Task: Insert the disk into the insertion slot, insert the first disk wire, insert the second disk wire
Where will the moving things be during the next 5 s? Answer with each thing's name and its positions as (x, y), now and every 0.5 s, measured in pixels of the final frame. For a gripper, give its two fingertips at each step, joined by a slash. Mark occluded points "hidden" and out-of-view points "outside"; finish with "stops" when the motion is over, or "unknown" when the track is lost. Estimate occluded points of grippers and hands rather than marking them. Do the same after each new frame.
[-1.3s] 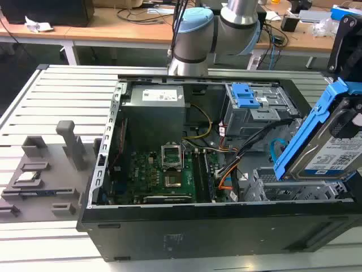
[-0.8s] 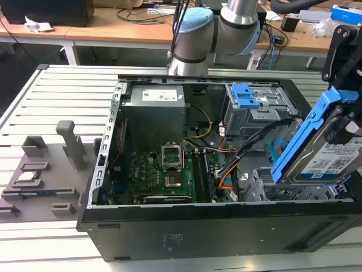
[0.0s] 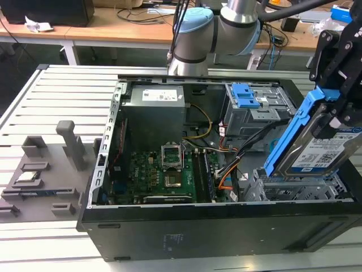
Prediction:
hard disk in blue caddy: (318, 139) (316, 141) (314, 144) (312, 147) (309, 149) (306, 153) (303, 156) (301, 159) (299, 162) (297, 164) (294, 169)
black Robotiq gripper: (321, 137)/(318, 128) (318, 139)/(315, 131) (315, 142)/(312, 133) (312, 144)/(309, 136) (309, 147)/(307, 138) (307, 150)/(304, 142) (304, 154)/(301, 145) (302, 156)/(299, 148) (300, 160)/(297, 151) (298, 162)/(296, 154) (298, 164)/(294, 154)

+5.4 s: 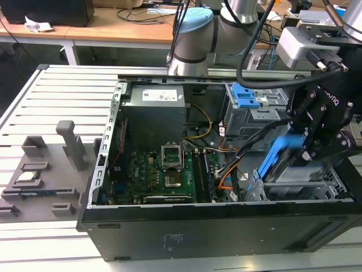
hard disk in blue caddy: (291, 173) (289, 178) (286, 182) (284, 186) (282, 191) stops
black Robotiq gripper: (298, 165)/(294, 154) (297, 163)/(293, 153) (296, 161)/(292, 153) (295, 160)/(292, 153) (294, 158)/(291, 152) (294, 158)/(292, 153) (294, 158)/(292, 154) (294, 158)/(292, 154) (300, 156)/(298, 153) (309, 155)/(307, 151) (308, 148)/(306, 144)

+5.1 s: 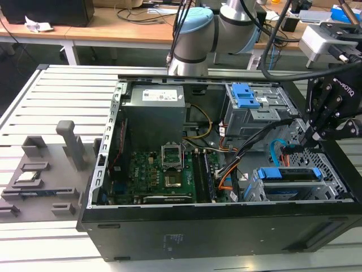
black Robotiq gripper: (308, 147)/(305, 143) (306, 144)/(304, 140) (305, 143)/(303, 139) (304, 143)/(302, 139) (304, 145)/(301, 139) (304, 147)/(301, 139) (304, 149)/(300, 138) (303, 150)/(299, 139) (303, 151)/(298, 141) (302, 153)/(297, 142) (300, 153)/(297, 144)

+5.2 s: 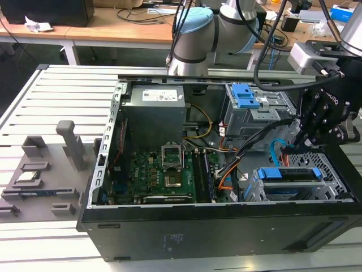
red and orange power wire with black plug: (289, 155) (289, 156) (291, 158) (293, 160) (294, 161) stops
black Robotiq gripper: (299, 152)/(298, 147) (300, 155)/(298, 150) (301, 159)/(299, 155) (303, 165)/(301, 161) (303, 168)/(302, 164) (304, 171)/(303, 166) (304, 172)/(302, 167) (305, 170)/(303, 165) (310, 166)/(306, 157) (313, 156)/(310, 151) (316, 148)/(314, 144)

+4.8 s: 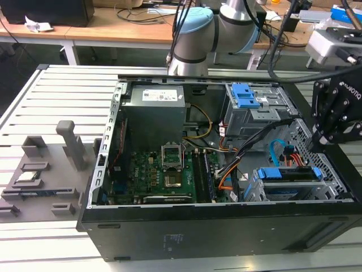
black Robotiq gripper: (315, 151)/(313, 147) (317, 144)/(315, 140) (319, 141)/(316, 135) (321, 143)/(314, 133) (324, 146)/(313, 131) (320, 145)/(309, 131) (312, 146)/(302, 132) (302, 151)/(293, 136) (297, 153)/(290, 141) (295, 155)/(290, 145) (293, 157)/(290, 149)

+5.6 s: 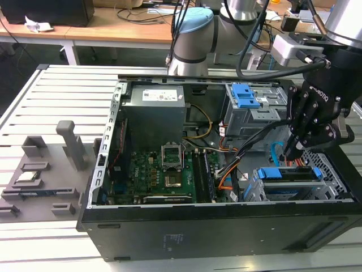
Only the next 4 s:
black Robotiq gripper: (291, 159)/(290, 154) (293, 162)/(291, 157) (294, 165)/(292, 160) (294, 167)/(291, 162) (293, 169)/(291, 164) stops

